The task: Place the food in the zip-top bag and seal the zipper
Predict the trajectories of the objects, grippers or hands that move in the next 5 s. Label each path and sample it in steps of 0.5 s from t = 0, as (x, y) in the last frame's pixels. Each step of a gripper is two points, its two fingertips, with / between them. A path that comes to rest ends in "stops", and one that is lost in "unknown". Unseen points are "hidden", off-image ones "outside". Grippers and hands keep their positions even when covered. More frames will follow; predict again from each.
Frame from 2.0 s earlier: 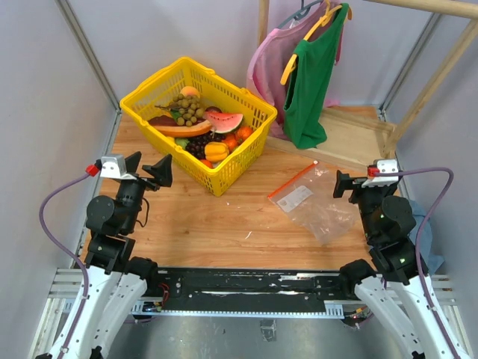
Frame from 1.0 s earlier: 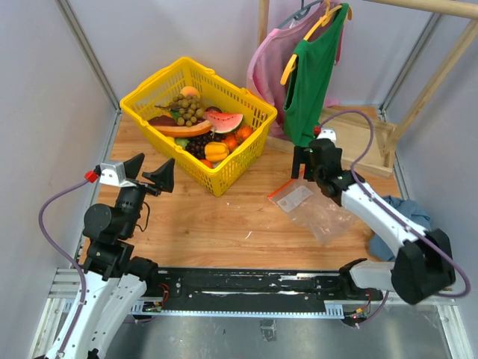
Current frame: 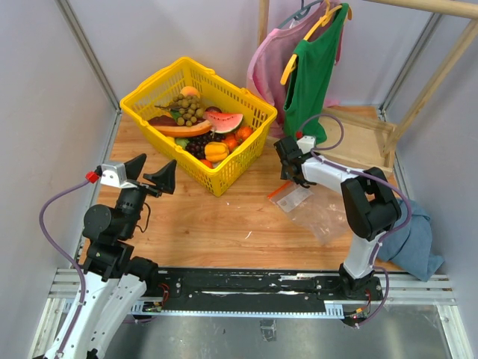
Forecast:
clear zip-top bag with orange zipper: (317, 202) (322, 207) (328, 210) (320, 197) (300, 182) (290, 180) (282, 183) (280, 183) (278, 185) (276, 188) (275, 188)
robot's left gripper: (147, 154)/(175, 159) (149, 154)/(177, 160) (162, 154)/(188, 164) (192, 156)/(210, 165) (227, 172)/(242, 178) (239, 176)/(253, 176) (245, 173)/(256, 172) (248, 170)/(257, 169) (250, 170)/(255, 170) (253, 173)/(253, 173) (251, 175)/(252, 175)
robot's right gripper: (292, 177)/(311, 180) (297, 184)/(307, 185) (302, 184)/(303, 184) (291, 178)/(291, 178) (279, 174)/(280, 174) (272, 177)/(272, 177) (265, 180)/(265, 180) (263, 181)/(263, 181) (260, 184)/(260, 184) (260, 187)/(260, 187) (262, 188)/(268, 184)

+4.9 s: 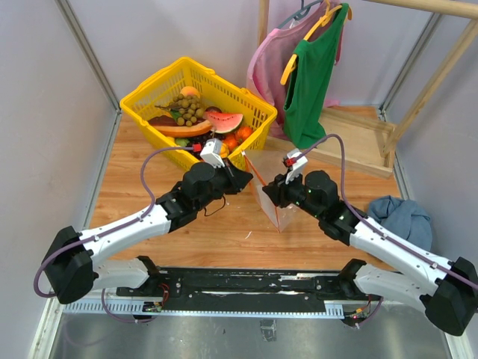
clear zip-top bag with orange zipper: (275, 188) (274, 188) (278, 189) (283, 186) (288, 181) (280, 184) (274, 187) (272, 189) (273, 185) (277, 184) (285, 178)
robot's left gripper: (251, 175)/(252, 175) (251, 177)/(251, 177) (243, 180)/(244, 180) (242, 182)/(247, 182) (245, 181)/(258, 181) (253, 183)/(265, 181) (255, 186)/(255, 186) (253, 186)/(253, 186) (246, 189)/(246, 189) (248, 189)/(249, 189) (241, 179)/(253, 182)
robot's right gripper: (263, 188)/(268, 184) (265, 189)/(268, 187) (289, 174)/(290, 174) (292, 175)/(293, 175) (284, 177)/(284, 177) (273, 180)/(273, 180) (273, 180)/(275, 179) (268, 190)/(273, 187) (294, 173)/(295, 173) (300, 173)/(300, 173) (295, 175)/(295, 175)

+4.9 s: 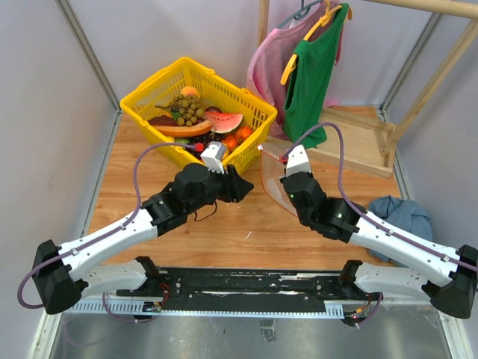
bunch of yellow-green grapes: (185, 109) (185, 109) (185, 109) (185, 109) (185, 109) (185, 112) (182, 110) (199, 109) (226, 131) (244, 151) (248, 168)
robot's left gripper: (243, 182)/(253, 184) (216, 145)/(236, 148) (189, 127)/(212, 125) (153, 113)/(172, 102) (152, 110)/(167, 98) (166, 107)/(168, 105) (165, 101)/(167, 99) (180, 85)/(182, 84) (214, 111)/(216, 110) (230, 126)/(232, 126) (240, 144)/(243, 144)
robot's right gripper: (295, 175)/(295, 175) (297, 174)/(298, 174) (298, 174)/(298, 174) (297, 174)/(298, 173) (296, 173)/(297, 173) (295, 172)/(296, 172) (295, 172)/(296, 172) (291, 171)/(292, 171) (286, 172)/(286, 172) (284, 176)/(284, 176) (280, 178)/(280, 178)

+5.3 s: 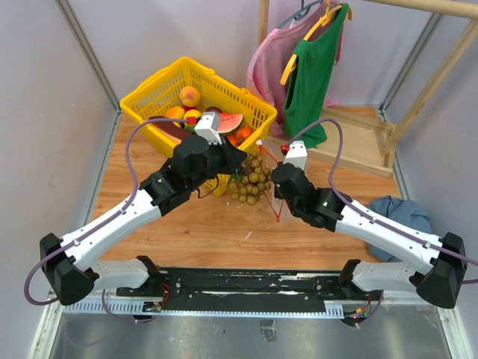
clear zip-top bag with orange zipper: (279, 181) (277, 184) (274, 185) (274, 186) (279, 187) (283, 185) (285, 185) (286, 186) stops
bunch of yellow-green grapes: (250, 179) (248, 180) (246, 181) (250, 186) (250, 185) (253, 180) (256, 168) (263, 175) (263, 179) (262, 183) (262, 187)
robot's left gripper: (244, 153)/(246, 153) (244, 152)/(246, 152) (242, 150)/(244, 150) (253, 158)/(255, 158) (250, 155)/(252, 155) (244, 157)/(246, 157) (238, 138)/(240, 138) (248, 152)/(250, 151) (246, 157)/(248, 156) (249, 162)/(252, 162) (261, 165)/(263, 166)
robot's right gripper: (279, 178)/(279, 177) (270, 179)/(270, 179) (266, 182)/(266, 182) (270, 180)/(270, 180) (272, 184)/(272, 184) (275, 182)/(275, 182) (273, 183)/(274, 183) (273, 183)/(273, 183) (279, 181)/(279, 181) (283, 180)/(284, 180) (281, 183)/(281, 183)

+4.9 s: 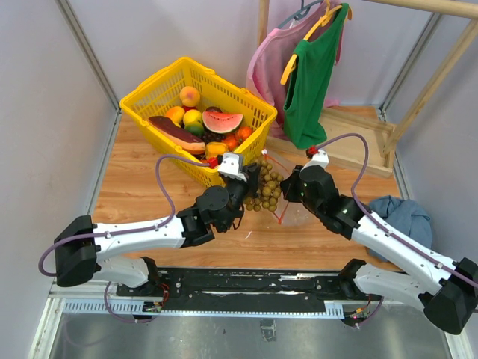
bunch of yellow-green grapes: (262, 186) (263, 189) (260, 191) (256, 192) stops
robot's left gripper: (258, 164)/(261, 165) (266, 168)/(269, 169) (261, 163)/(263, 164) (253, 161)/(256, 161) (256, 163)/(258, 163) (255, 162)/(257, 162) (257, 163)/(259, 163) (255, 165)/(257, 165) (256, 167)/(258, 167) (257, 168)/(259, 168) (246, 163)/(248, 162)
robot's right gripper: (281, 183)/(281, 183) (274, 178)/(274, 178) (267, 181)/(268, 181) (263, 184)/(264, 184) (262, 183)/(262, 183) (264, 186)/(266, 186) (268, 187)/(271, 186) (269, 187)/(273, 185) (264, 184)/(264, 184) (265, 186)/(265, 185) (261, 187)/(261, 187)

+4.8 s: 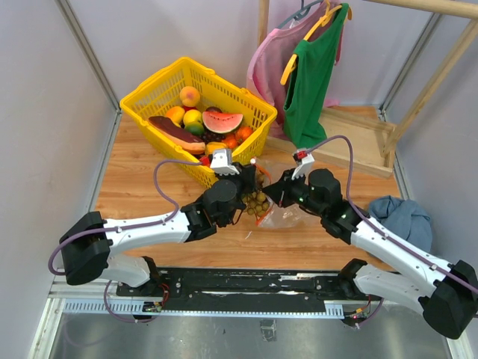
clear zip-top bag with orange zipper: (283, 194) (284, 192) (289, 190) (288, 194) (290, 196) (292, 197) (289, 196) (289, 191) (290, 186) stops
bunch of yellow-green grapes: (255, 195) (255, 191) (258, 192) (258, 192) (259, 194) (261, 197) (260, 196) (261, 196) (264, 195) stops
robot's left gripper: (252, 164)/(254, 164) (245, 161)/(247, 160) (252, 166)/(254, 165) (250, 165)/(253, 165) (256, 169)/(258, 169) (259, 169)/(262, 168) (258, 167)/(261, 167) (262, 169)/(268, 168) (259, 167)/(267, 166) (245, 171)/(254, 169) (261, 178)/(262, 178)
robot's right gripper: (264, 189)/(264, 189) (260, 186)/(260, 186) (262, 184)/(262, 183) (268, 185)/(272, 184) (271, 183)/(275, 182) (265, 183)/(265, 183) (261, 185)/(261, 185) (268, 183)/(268, 183) (272, 178)/(273, 178) (274, 175)/(274, 175) (272, 174)/(272, 174)

